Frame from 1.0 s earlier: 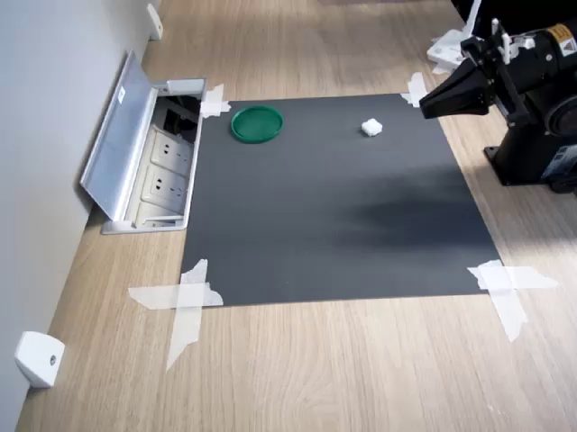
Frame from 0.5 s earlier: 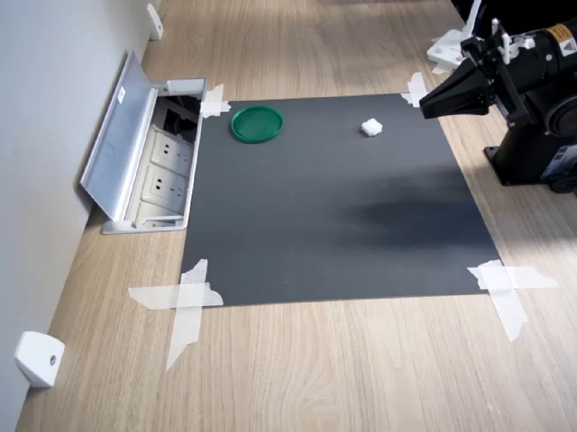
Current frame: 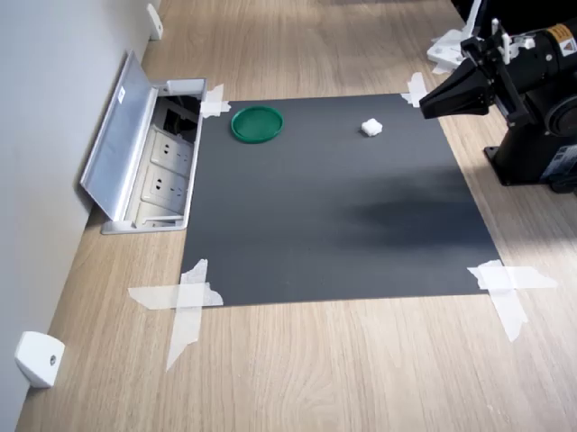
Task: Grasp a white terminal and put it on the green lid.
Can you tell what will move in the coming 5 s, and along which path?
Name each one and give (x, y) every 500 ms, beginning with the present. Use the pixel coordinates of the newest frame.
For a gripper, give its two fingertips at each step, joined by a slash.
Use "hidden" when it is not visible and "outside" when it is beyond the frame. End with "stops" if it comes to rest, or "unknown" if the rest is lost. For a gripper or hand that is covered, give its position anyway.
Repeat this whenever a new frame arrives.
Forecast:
gripper: (426, 110)/(426, 110) (421, 89)/(421, 89) (372, 74)/(372, 74) (378, 84)/(378, 84) (401, 55)/(400, 54) (422, 56)/(383, 35) (399, 70)/(369, 47) (399, 113)/(367, 90) (391, 129)/(361, 107) (387, 135)/(357, 114) (380, 132)/(360, 118)

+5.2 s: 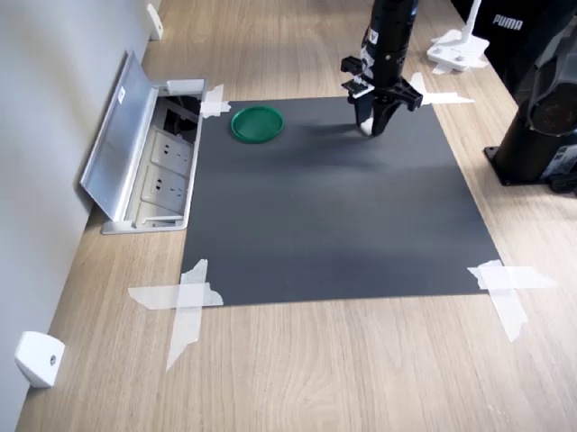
white terminal: (370, 127) (318, 95) (266, 64) (255, 100) (255, 111) (256, 116) stops
gripper: (376, 130)/(363, 120) (344, 83)/(332, 73) (274, 66)/(265, 56) (260, 109)/(249, 99) (268, 122)/(255, 112) (264, 97)/(244, 73) outside outside (403, 51)/(403, 51) (414, 76)/(414, 76) unknown

